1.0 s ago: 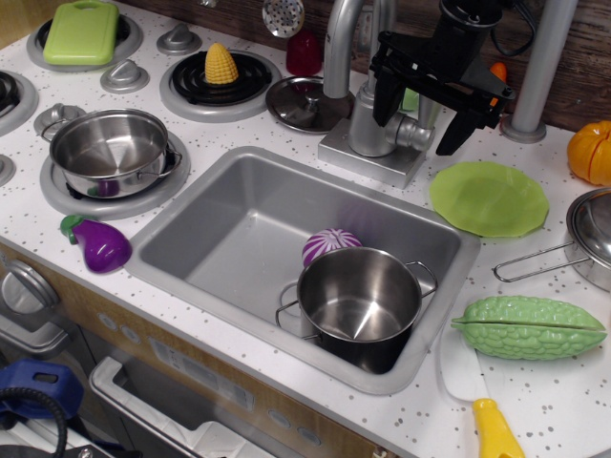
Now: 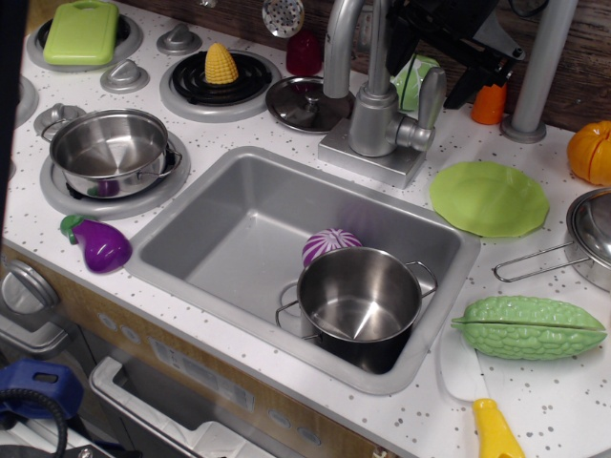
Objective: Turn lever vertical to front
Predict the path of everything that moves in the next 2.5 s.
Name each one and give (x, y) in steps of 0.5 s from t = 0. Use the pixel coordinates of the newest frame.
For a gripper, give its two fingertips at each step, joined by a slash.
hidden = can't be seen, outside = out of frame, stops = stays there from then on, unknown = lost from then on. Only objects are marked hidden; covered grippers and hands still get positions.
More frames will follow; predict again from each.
silver faucet lever: (428, 105) (428, 105) (425, 111) (419, 125) (412, 143) (409, 156)
black robot gripper: (393, 75)/(450, 108) (406, 71)/(453, 100) (413, 84)/(449, 106) (404, 109)/(434, 127) (394, 145)/(423, 157) (386, 162)/(425, 174)

